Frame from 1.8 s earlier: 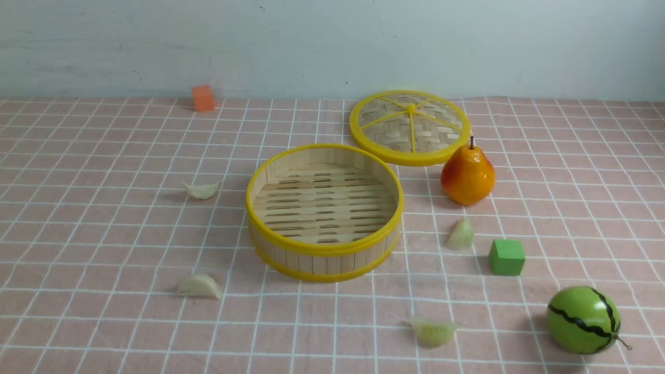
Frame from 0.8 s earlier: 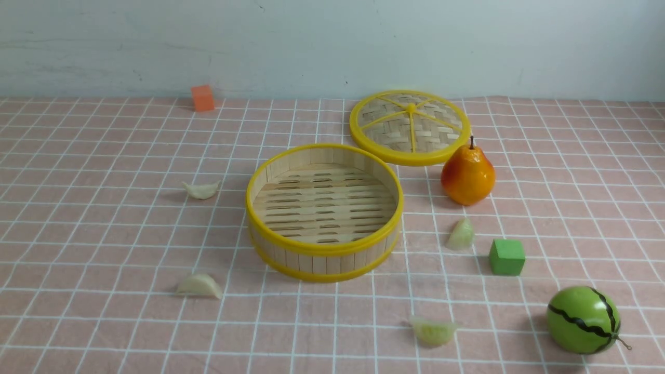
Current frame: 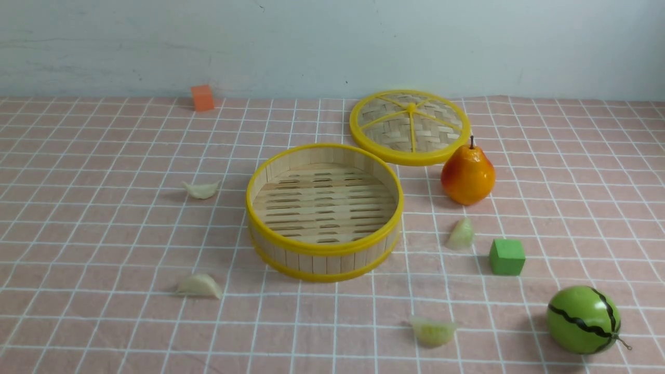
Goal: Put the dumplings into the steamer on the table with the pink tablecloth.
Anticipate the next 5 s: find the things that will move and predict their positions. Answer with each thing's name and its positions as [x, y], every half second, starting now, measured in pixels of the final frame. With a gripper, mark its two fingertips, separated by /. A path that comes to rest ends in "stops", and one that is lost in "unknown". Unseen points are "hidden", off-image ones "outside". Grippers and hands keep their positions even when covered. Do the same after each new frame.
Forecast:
white dumpling: [199, 286] [199, 286] [199, 286] [203, 286] [201, 281] [201, 275] [202, 264] [202, 260] [248, 247] [306, 231] [306, 225]
robot's left gripper: outside outside [133, 213]/[133, 213] [199, 284]/[228, 278] [178, 294]/[217, 285] [197, 276]/[214, 274] [197, 262]/[204, 261] [198, 260]/[223, 258] [252, 194]/[269, 192] [298, 228]/[322, 231] [199, 163]/[230, 159]
robot's right gripper: outside outside [607, 363]/[608, 363] [532, 347]/[533, 346] [532, 349]/[533, 349] [528, 348]/[529, 347] [527, 346]/[528, 345] stops

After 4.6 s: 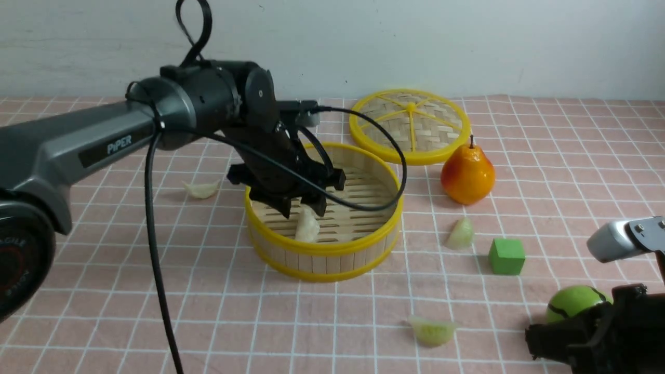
white dumpling: [202, 190] [201, 189] [201, 189] [218, 166] [253, 142] [278, 163] [303, 184] stops
pale green dumpling: [460, 235] [460, 235] [460, 235] [460, 235] [460, 235] [460, 235] [460, 235] [461, 237] [462, 240] [465, 220] [395, 203]
robot's left gripper: [292, 210]/[324, 213] [184, 183]/[217, 176] [189, 197]/[218, 185] [196, 187]/[212, 181] [279, 141]/[295, 136] [293, 172]/[322, 167] outside/[205, 0] outside [13, 302]/[15, 302] [9, 293]/[11, 294] [6, 283]/[10, 284]
robot's right gripper: [527, 343]/[528, 342] [527, 342]/[529, 341] [527, 341]/[529, 340] [527, 341]/[529, 340] [528, 339]/[530, 338] [527, 339]/[530, 338] [550, 312]/[554, 311] [495, 216]/[510, 213] [448, 229]/[476, 229] [452, 214]/[463, 212] [338, 177]/[348, 172]

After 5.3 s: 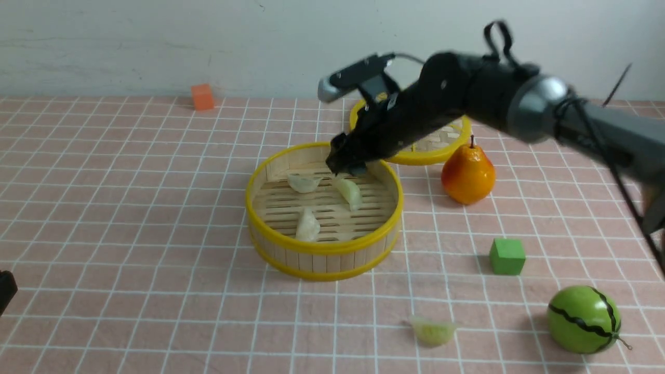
pale green dumpling: [432, 331] [435, 332] hidden hidden hidden hidden [335, 222] stops
robot's right gripper: [332, 163]/[361, 145] [415, 296]/[443, 276] [422, 351]/[431, 332] [350, 228]/[360, 216] [321, 226]/[341, 208] [336, 182]/[360, 159] outside outside outside outside outside

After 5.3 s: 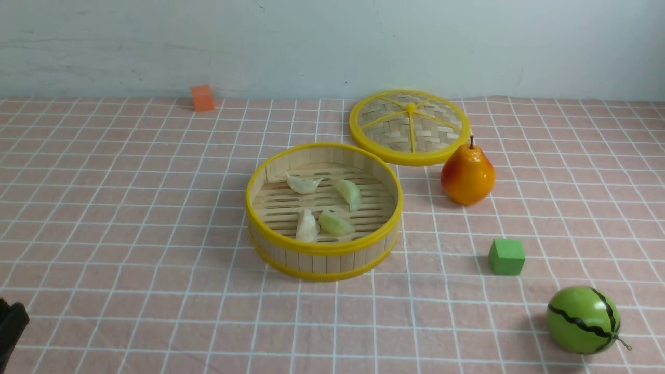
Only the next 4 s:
robot's left gripper: [10, 309]/[25, 313] outside stops

